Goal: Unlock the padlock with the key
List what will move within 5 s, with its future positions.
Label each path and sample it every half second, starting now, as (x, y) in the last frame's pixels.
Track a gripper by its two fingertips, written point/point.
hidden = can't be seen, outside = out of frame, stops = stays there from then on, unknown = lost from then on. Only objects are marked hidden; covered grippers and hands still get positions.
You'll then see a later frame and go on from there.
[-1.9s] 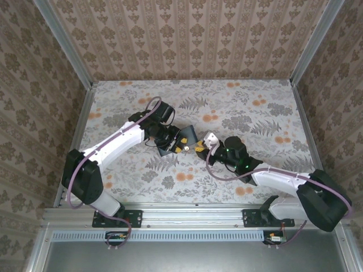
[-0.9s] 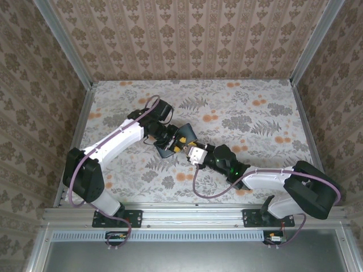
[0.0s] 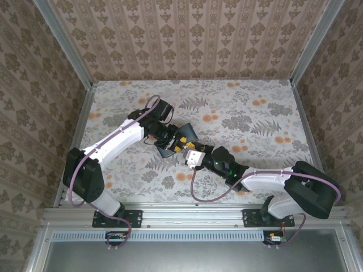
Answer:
robot's right gripper: (185, 150)/(187, 144) (185, 150)/(186, 145) (185, 149)/(186, 146) (185, 149)/(186, 147) (185, 148)/(186, 147) (191, 141)/(191, 141) (191, 143)/(194, 140) (184, 148)/(187, 142) (182, 151)/(183, 146) stops

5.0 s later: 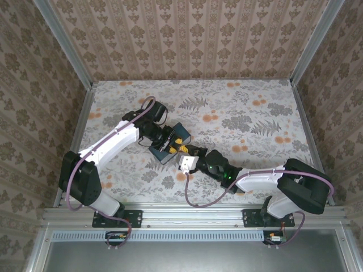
robot's right gripper: (180, 152)/(182, 147) (180, 151)/(182, 146) (181, 150)/(183, 146) (182, 150)/(183, 145) (181, 149)/(183, 145) (181, 149)/(182, 145) (181, 150)/(182, 147) (178, 152)/(179, 147) (178, 150)/(178, 149) (179, 146)/(179, 146) (182, 144)/(183, 142)

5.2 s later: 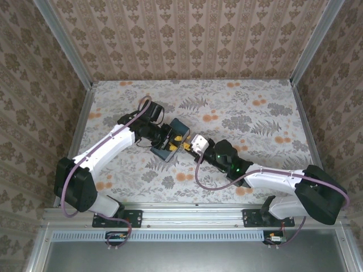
dark blue painted tin box: (170, 140) (169, 142) (169, 142) (168, 142) (168, 142) (167, 142) (167, 141) (167, 140) (168, 143) (171, 148) (171, 148)
robot's left gripper: (177, 146)/(180, 141) (176, 147)/(179, 143) (176, 147)/(179, 142) (175, 147)/(178, 142) (175, 147)/(178, 142) (175, 147)/(178, 143) (175, 146)/(178, 141) (175, 145)/(178, 140) (175, 146)/(177, 142) (172, 148)/(175, 144) (170, 149)/(177, 138)
robot's right gripper: (185, 143)/(188, 138) (182, 150)/(185, 144) (180, 148)/(182, 143) (180, 148)/(181, 143) (178, 147)/(180, 143) (178, 147)/(179, 144) (177, 145)/(178, 144) (179, 145)/(181, 141) (181, 144)/(182, 140) (188, 148)/(191, 141) (193, 149)/(197, 142)

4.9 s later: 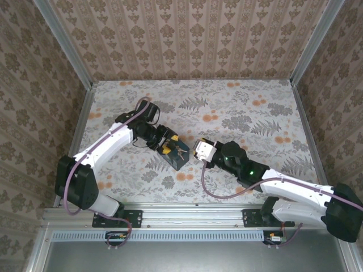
dark blue painted tin box: (171, 148) (170, 148) (170, 148) (170, 147) (170, 147) (169, 145) (168, 143) (169, 142) stops
small black padlock: (171, 145) (172, 146) (172, 146) (172, 145) (172, 144) (172, 142) (170, 137) (169, 132) (170, 127) (171, 123) (171, 123)
small silver keys on a ring: (180, 151) (180, 151) (180, 152) (180, 152) (179, 152) (178, 151) (174, 144) (172, 137) (172, 133) (171, 129) (171, 126)
robot's left gripper: (170, 150)/(176, 141) (155, 141)/(161, 131) (145, 141)/(152, 134) (148, 137)/(155, 131) (150, 135)/(157, 130) (151, 133)/(157, 128) (153, 132)/(159, 128) (152, 132)/(159, 128) (145, 127)/(153, 121) (145, 138)/(153, 132) (145, 139)/(153, 132)
robot's right gripper: (194, 148)/(198, 141) (184, 145)/(188, 138) (175, 141)/(180, 134) (171, 144)/(174, 139) (174, 145)/(176, 142) (173, 142)/(173, 142) (170, 136)/(171, 136) (169, 131)/(169, 131) (186, 122)/(186, 122) (173, 116)/(177, 115) (168, 118)/(174, 117)

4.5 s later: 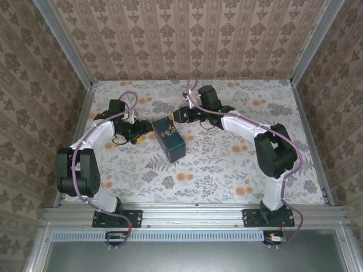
dark blue painted tin box: (169, 139) (169, 140) (169, 140) (168, 141) (168, 138) (167, 136) (170, 137) (170, 137) (172, 135) (175, 132) (179, 129)
small black padlock: (171, 123) (171, 123) (171, 122) (171, 122) (190, 132) (209, 143) (209, 143) hidden hidden hidden hidden
small silver keys on a ring: (171, 129) (171, 126) (170, 122) (169, 118) (191, 135) (213, 152) (213, 152) (213, 152) hidden hidden hidden
robot's left gripper: (145, 138)/(153, 132) (145, 139)/(153, 132) (145, 140)/(152, 134) (144, 139)/(152, 133) (144, 140)/(152, 133) (147, 141)/(155, 135) (155, 139)/(163, 134) (139, 132)/(146, 126) (136, 135)/(143, 130) (134, 138)/(142, 133) (138, 137)/(146, 132)
robot's right gripper: (172, 116)/(177, 115) (168, 118)/(174, 117) (163, 124)/(170, 122) (170, 122)/(172, 121) (202, 128)/(204, 128) (208, 139)/(216, 139) (176, 128)/(186, 128) (161, 130)/(175, 128) (161, 138)/(181, 132) (163, 141)/(178, 137) (178, 132)/(189, 137)

